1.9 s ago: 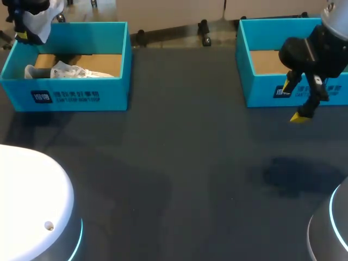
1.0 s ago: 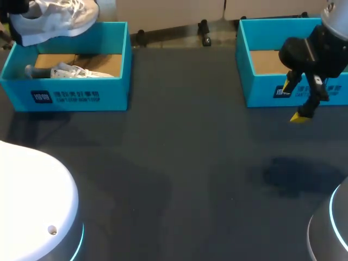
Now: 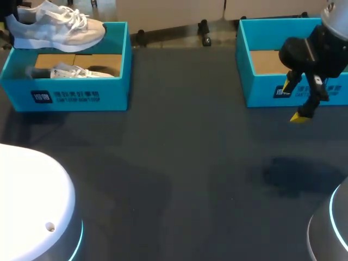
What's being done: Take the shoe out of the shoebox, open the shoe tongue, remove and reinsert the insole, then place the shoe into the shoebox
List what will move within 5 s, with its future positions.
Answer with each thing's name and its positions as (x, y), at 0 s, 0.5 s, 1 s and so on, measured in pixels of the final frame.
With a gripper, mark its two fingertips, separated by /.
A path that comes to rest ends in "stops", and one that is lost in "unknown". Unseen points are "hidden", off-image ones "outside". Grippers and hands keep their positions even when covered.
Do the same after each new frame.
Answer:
white and beige sneaker: (56, 28) (58, 29) (61, 32) (65, 37) (70, 43) (74, 49) (78, 54) (79, 56) stops
robot's left gripper: (11, 28)/(5, 27) (14, 28)/(9, 27) (20, 31)/(15, 30) (26, 36)/(21, 35) (32, 42)/(27, 41) (38, 50)/(34, 49) (42, 53)/(37, 53) (43, 56)/(38, 56) (46, 55)/(35, 54) (47, 45)/(30, 44) (40, 42)/(18, 41)

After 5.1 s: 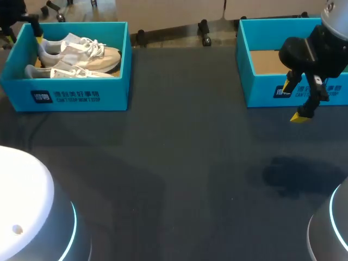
robot's left gripper: (38, 43)/(15, 42) (30, 53)/(5, 51) (30, 56)/(4, 54) (30, 66)/(4, 64) (34, 72)/(9, 69) (35, 70)/(17, 68) (33, 73)/(19, 72) (36, 75)/(20, 74) (40, 77)/(23, 77) (43, 83)/(24, 83) (38, 85)/(27, 85)

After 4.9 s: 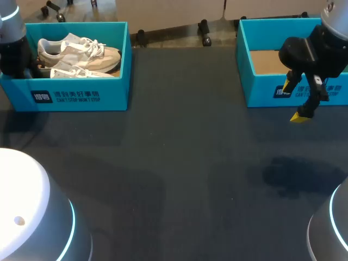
white sneaker with black logo: (70, 80) (69, 76) (66, 66) (60, 50) (55, 37) (53, 34) (57, 40) (64, 51) (74, 65) (98, 93) (120, 111)
robot's left gripper: (38, 85)/(27, 85) (31, 82)/(27, 81) (27, 71)/(23, 71) (20, 51)/(15, 51) (12, 38)/(7, 37) (9, 36)/(4, 35) (6, 36)/(1, 35) (11, 47)/(6, 45) (22, 64)/(16, 63) (45, 91)/(39, 89) (64, 110)/(58, 108)

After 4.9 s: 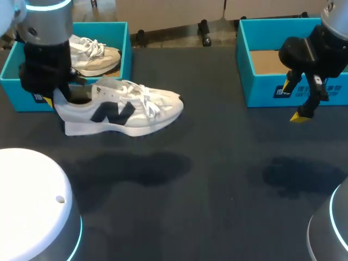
white sneaker with black logo: (117, 109) (133, 120) (148, 127) (150, 126) (160, 134) (170, 142) (179, 157) (182, 166) stops
robot's left gripper: (61, 107)/(55, 105) (76, 119)/(70, 118) (91, 125)/(85, 123) (93, 124)/(87, 122) (105, 127)/(99, 125) (116, 136)/(110, 135) (127, 153)/(122, 151) (131, 162)/(126, 161) (133, 165)/(128, 164) (145, 165)/(123, 160) (145, 144)/(114, 147)

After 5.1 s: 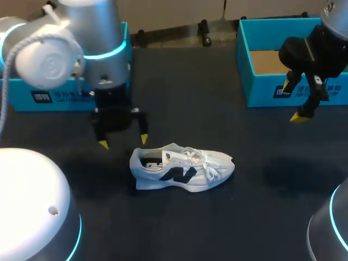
robot's left gripper: (141, 141)/(110, 146) (130, 137)/(100, 147) (123, 140)/(95, 157) (118, 138)/(95, 158) (108, 140)/(89, 163) (100, 144)/(86, 169) (100, 141)/(88, 165) (101, 142)/(95, 166) (111, 148)/(109, 173) (115, 151)/(115, 175) (117, 151)/(116, 175)

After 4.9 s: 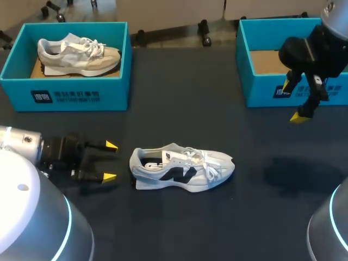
robot's left gripper: (116, 151)/(115, 175) (124, 153)/(122, 178) (133, 155)/(134, 180) (142, 157)/(142, 181) (149, 158)/(149, 182) (152, 160)/(152, 183) stops
robot's right gripper: (294, 121)/(287, 95) (294, 121)/(287, 95) (294, 121)/(287, 95) (294, 121)/(287, 95) (294, 121)/(287, 95) (294, 121)/(287, 95) (294, 121)/(287, 95) (294, 121)/(287, 95) (270, 110)/(277, 88) (246, 102)/(267, 88) (243, 101)/(265, 87)

